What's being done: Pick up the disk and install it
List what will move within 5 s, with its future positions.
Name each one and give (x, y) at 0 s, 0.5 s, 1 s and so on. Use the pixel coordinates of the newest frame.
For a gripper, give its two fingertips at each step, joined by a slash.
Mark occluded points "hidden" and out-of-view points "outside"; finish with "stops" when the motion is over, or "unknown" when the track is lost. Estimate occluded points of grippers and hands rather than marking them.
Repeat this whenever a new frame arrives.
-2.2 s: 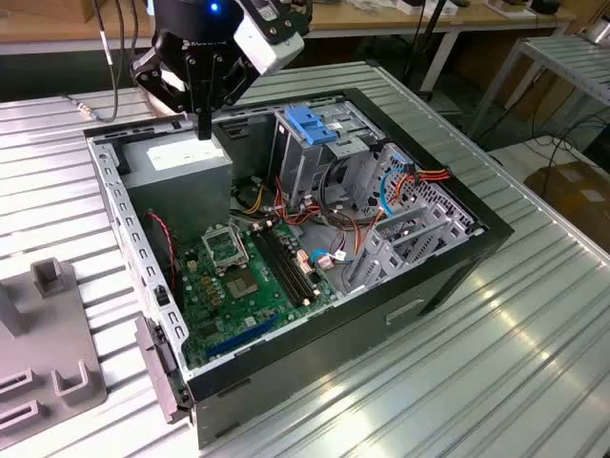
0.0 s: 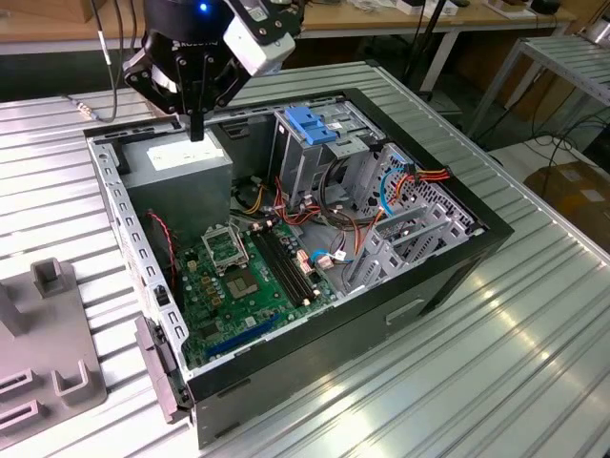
gripper: (198, 138)/(198, 138) (190, 140)/(189, 140) (175, 143)/(175, 143) (167, 145)/(167, 145) (161, 146)/(161, 146) (154, 147)/(154, 147) (148, 149)/(148, 149) (141, 150)/(141, 150) (134, 151)/(134, 151) (126, 153)/(126, 153) (118, 155)/(118, 155)

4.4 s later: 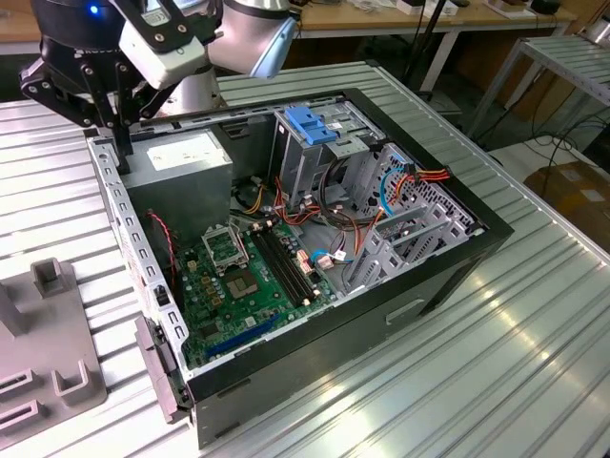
gripper: (128, 153)/(128, 153) (120, 154)/(119, 155) (112, 156)/(111, 156) (103, 158)/(103, 158) (95, 160)/(94, 160) (87, 161)/(86, 161) (75, 164)/(75, 164) (58, 167)/(58, 167) (32, 171)/(32, 171) (8, 174)/(7, 174) outside

